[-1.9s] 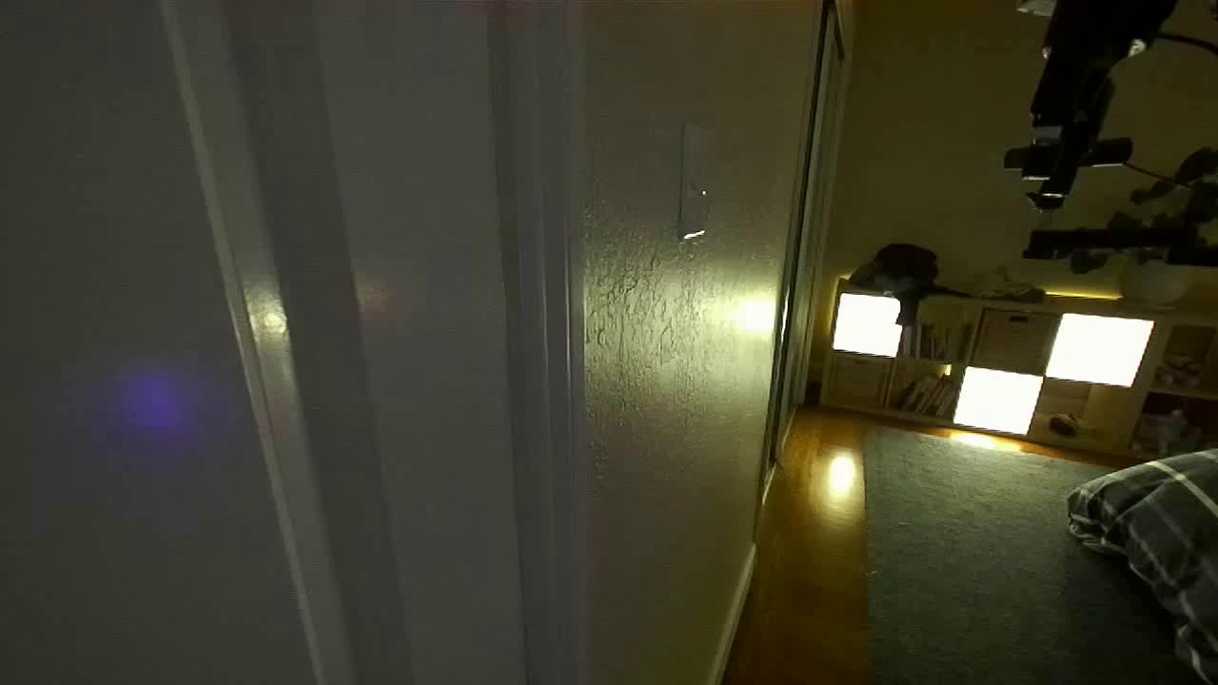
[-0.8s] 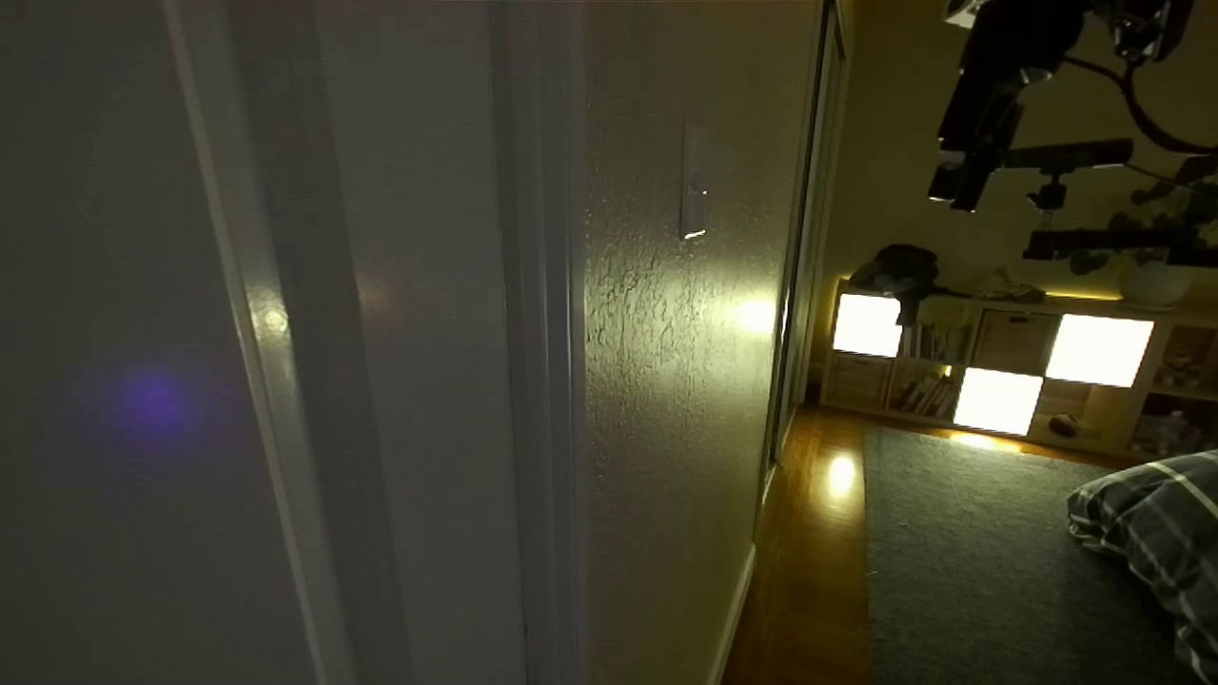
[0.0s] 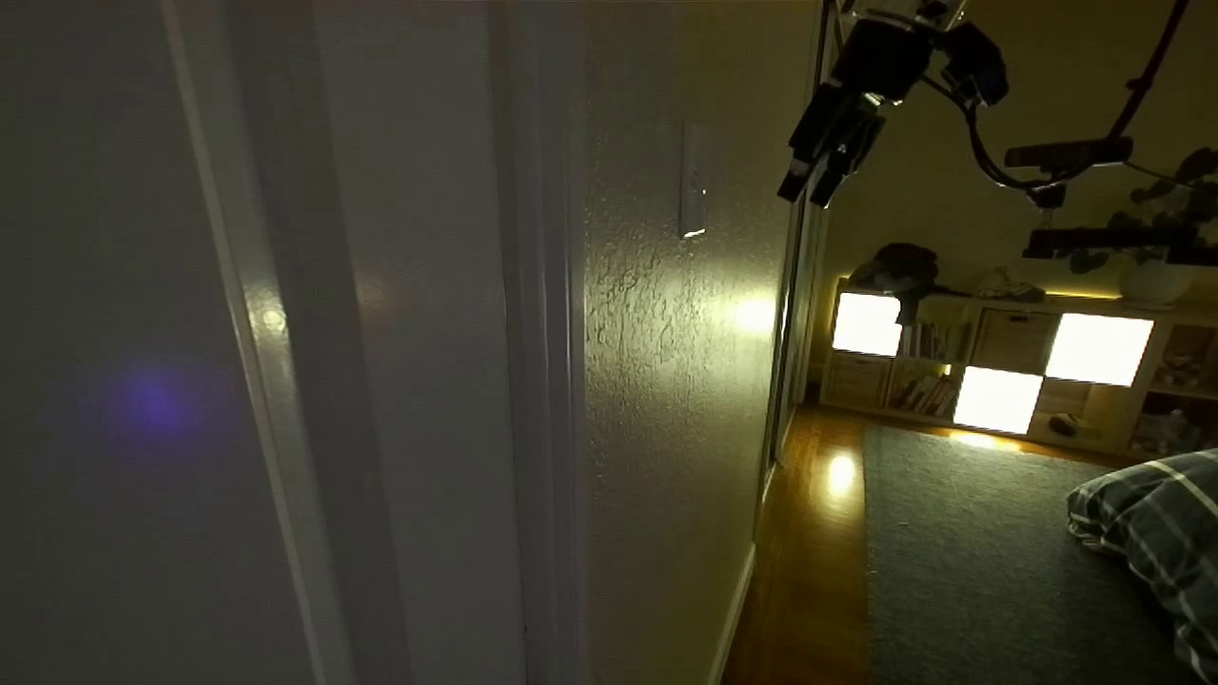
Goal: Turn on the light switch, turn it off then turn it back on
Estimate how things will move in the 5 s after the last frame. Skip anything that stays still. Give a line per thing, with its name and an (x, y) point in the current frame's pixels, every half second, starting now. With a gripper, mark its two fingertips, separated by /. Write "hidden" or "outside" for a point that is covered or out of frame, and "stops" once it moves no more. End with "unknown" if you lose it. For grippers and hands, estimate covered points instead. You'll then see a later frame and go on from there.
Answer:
gripper: (815, 205)/(785, 201) (794, 200)/(765, 193) (735, 209)/(717, 205) (708, 216)/(704, 216) (705, 214)/(703, 214) (705, 214)/(703, 214) (703, 214)/(701, 214) (701, 215)/(699, 214) (704, 203)/(702, 203) (705, 196)/(703, 196) (745, 248)/(743, 247)

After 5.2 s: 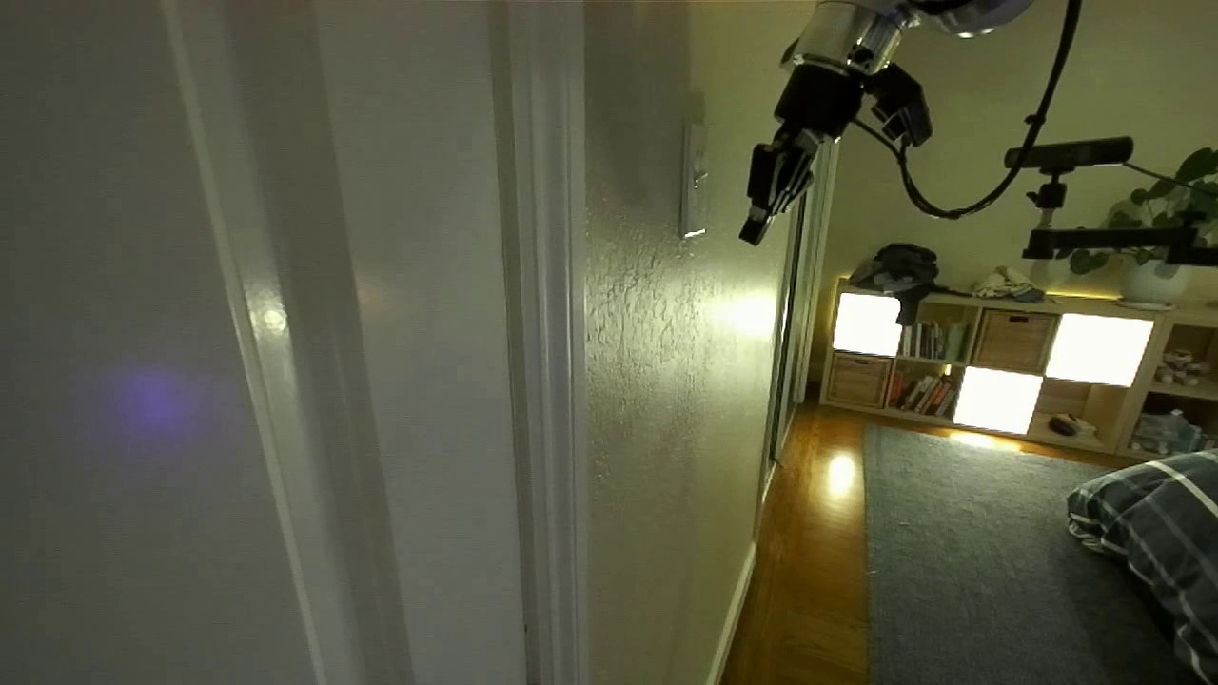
gripper: (747, 243)/(745, 243) (732, 175)/(730, 174) (716, 152)/(714, 151) (705, 168)/(703, 167) (704, 172)/(703, 171) (713, 191)/(711, 191) (736, 186)/(734, 186) (749, 220)/(747, 219) (731, 221)/(729, 220) (704, 218)/(702, 218) (702, 217)/(700, 216)

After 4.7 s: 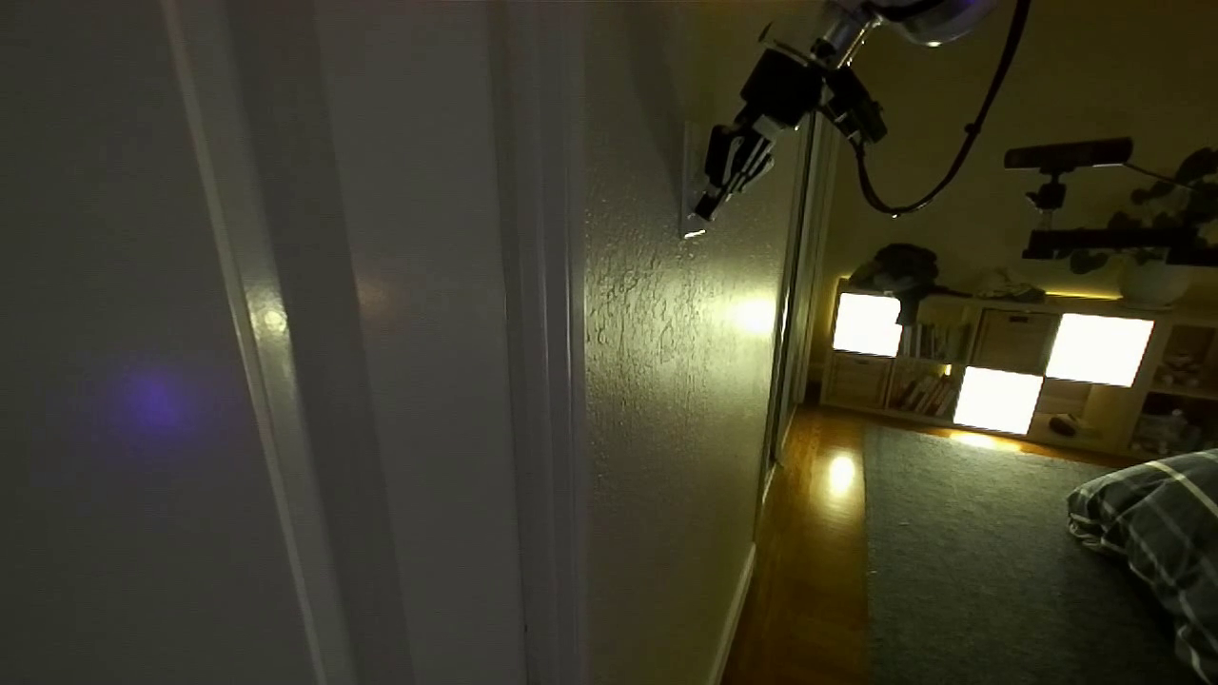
gripper: (702, 217)/(700, 217) (702, 216)/(700, 216) (705, 182)/(703, 182) (716, 196)/(714, 196) (754, 255)/(752, 254) (744, 221)/(742, 220) (724, 218)/(722, 217) (702, 212)/(701, 211) (704, 209)/(702, 208) (706, 189)/(704, 189) (709, 188)/(707, 187)

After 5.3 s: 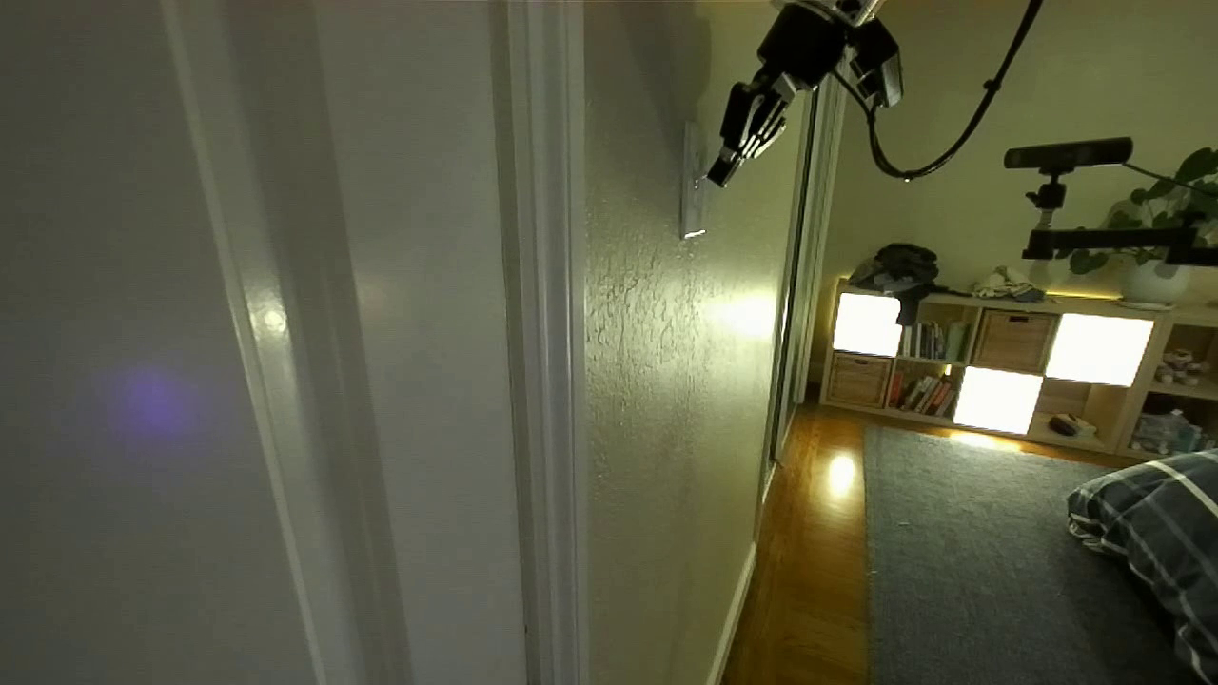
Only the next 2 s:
gripper: (715, 183)/(713, 182) (758, 210)/(757, 209) (808, 242)/(806, 241) (831, 238)/(825, 233) (859, 221)/(849, 199)

